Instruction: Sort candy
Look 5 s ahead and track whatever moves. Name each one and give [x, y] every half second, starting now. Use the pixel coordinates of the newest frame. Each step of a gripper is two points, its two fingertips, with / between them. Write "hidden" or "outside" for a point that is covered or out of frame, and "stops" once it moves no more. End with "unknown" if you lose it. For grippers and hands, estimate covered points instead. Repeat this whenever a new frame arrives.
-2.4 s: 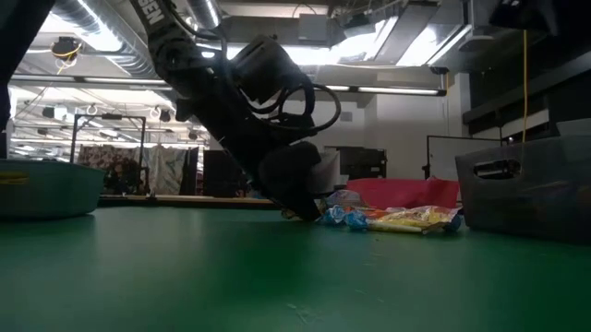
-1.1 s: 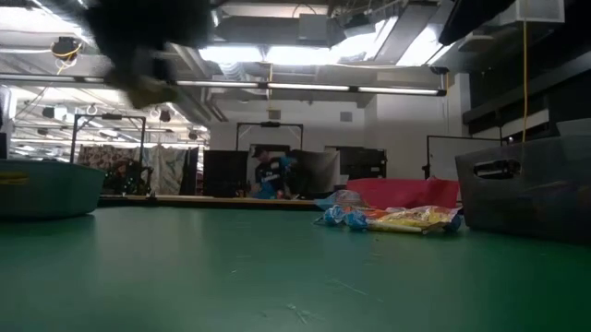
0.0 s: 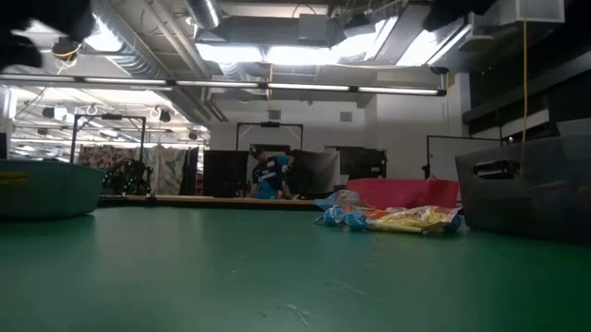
large yellow candy packet: [414, 219] [414, 219] [414, 219] [414, 219] [413, 220] [412, 220] [380, 175] [317, 93] [291, 65] [276, 52] [261, 39]
blue lollipop: [365, 222] [365, 222] [365, 222] [365, 222] [365, 222] [364, 222] [352, 222] stops
robot's left gripper: outside [133, 58]/[118, 35] [136, 54]/[120, 30] [137, 54]/[120, 30] [137, 54]/[121, 29] [144, 54]/[131, 32] [151, 47]/[135, 25] [189, 7]/outside [232, 10]/[213, 11] [249, 18]/[235, 19] [240, 19]/[239, 19]
robot's right gripper: [433, 11]/[426, 29] [381, 98]/[382, 105] [382, 197]/[384, 194] [405, 210]/[406, 205] [410, 234]/[411, 228] [412, 233]/[412, 232] [387, 184]/[387, 184] [309, 88]/[309, 88] [264, 38]/[264, 38] [251, 23]/[251, 23] [250, 23]/[251, 24]

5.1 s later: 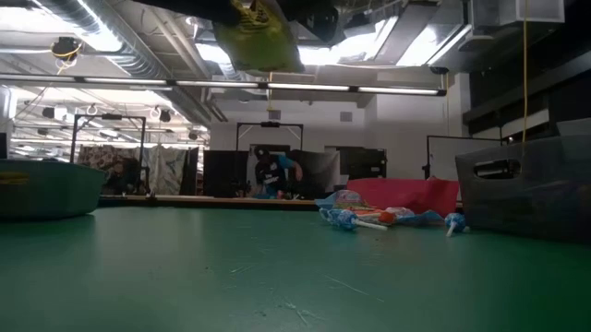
large yellow candy packet: [258, 37] [193, 64] [129, 91] [65, 118] hidden hidden hidden hidden hidden hidden hidden
blue lollipop: [340, 217] [340, 217] [340, 217] [340, 217] [340, 217] [340, 217] [340, 217] [340, 217] [339, 217] [333, 218] [347, 170]
robot's left gripper: [240, 19]/[239, 19] [196, 28]/[196, 27] [50, 102]/[50, 102] [61, 101]/[59, 101] [68, 100]/[58, 102] [76, 99]/[65, 99] [76, 99]/[65, 99] [76, 99]/[66, 99] [76, 99]/[66, 99] [88, 96]/[80, 95] [125, 79]/[117, 73]
robot's right gripper: [250, 23]/[251, 24] [251, 17]/[259, 41] [264, 28]/[271, 53] [269, 32]/[276, 57] [278, 40]/[284, 64] [329, 114]/[336, 126] [366, 189]/[370, 186] [362, 218]/[368, 213] [372, 230]/[377, 225] [373, 226]/[374, 226] [390, 170]/[390, 170]

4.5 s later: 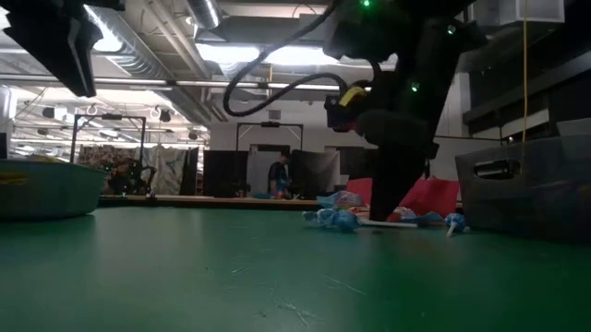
blue lollipop: [333, 218] [347, 170] [438, 106] [571, 100] hidden hidden hidden hidden hidden hidden hidden
robot's left gripper: [88, 96]/[80, 95] [125, 79]/[117, 73] [180, 21]/[172, 8] [207, 29]/[199, 20] [237, 76]/[233, 72] [248, 73]/[245, 69] [250, 72]/[248, 67] stops
robot's right gripper: [373, 226]/[374, 226] [390, 170]/[390, 170] [496, 93]/[495, 93] outside outside outside outside [478, 62]/[471, 59] [353, 117]/[360, 116] [325, 175]/[335, 172] [330, 209]/[338, 202]

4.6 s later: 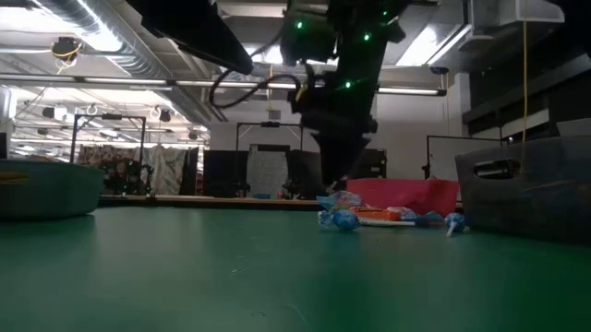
blue and clear candy packet: [342, 201] [340, 201] [343, 189] [374, 123] [435, 62] [528, 88] hidden hidden hidden hidden hidden
robot's left gripper: [252, 70]/[250, 65] [252, 70]/[250, 65] [252, 70]/[250, 65] [253, 69]/[251, 63] [253, 69]/[251, 63] [253, 68]/[252, 62] [253, 68]/[252, 62] [253, 68]/[252, 62] [294, 33]/[299, 19] [297, 31]/[301, 19] outside
robot's right gripper: [326, 185]/[336, 181] [331, 208]/[338, 202] [333, 195]/[334, 195] [362, 119]/[363, 119] [420, 54]/[420, 54] [546, 93]/[546, 94] [571, 96]/[566, 97] [584, 92]/[559, 99] outside/[569, 97] [498, 15]/[483, 37] [421, 48]/[414, 64]

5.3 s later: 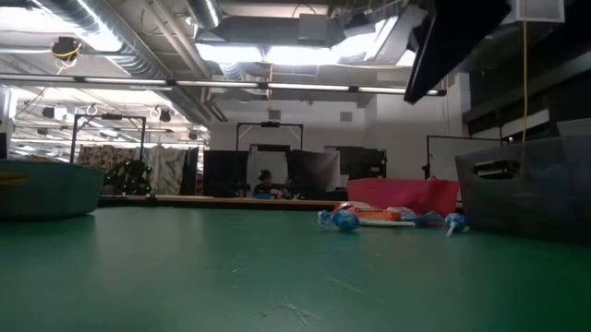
blue lollipop: [355, 220] [355, 220] [355, 220] [355, 220] [355, 220] [354, 220] [347, 210] [328, 155] [360, 83] [523, 45] hidden
robot's left gripper: outside [180, 2]/outside [153, 68]/[148, 61] [144, 98]/[141, 94] [143, 104]/[141, 101] [143, 104]/[141, 101] [143, 104]/[139, 100] [145, 88]/[138, 86] [159, 84]/[155, 83] [163, 97]/[160, 97] [156, 95]/[146, 93]
robot's right gripper: [416, 91]/[409, 102] [387, 137]/[387, 143] [379, 151]/[380, 157] [393, 182]/[394, 185] [375, 207]/[376, 208] [383, 235]/[384, 231] [382, 243]/[382, 242] [356, 163]/[356, 163] [375, 83]/[375, 84] outside outside

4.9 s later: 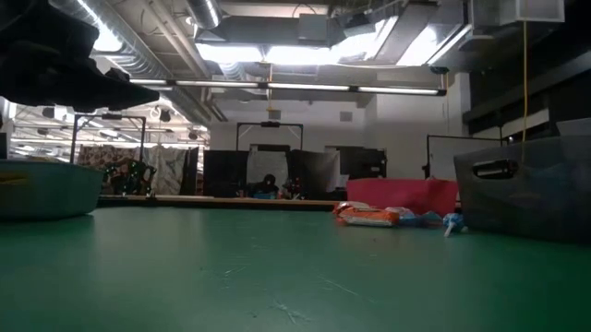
orange candy packet: [368, 217] [368, 217] [368, 217] [368, 217] [368, 217] [368, 217] [368, 218] [368, 217] [358, 159] [381, 138] hidden
robot's right gripper: outside outside outside [506, 98]/[493, 102] [361, 138]/[364, 141] [361, 203]/[363, 200] [363, 225]/[363, 220] [363, 224]/[363, 223] [356, 163]/[355, 162] [384, 134]/[383, 133] [391, 143]/[390, 139]

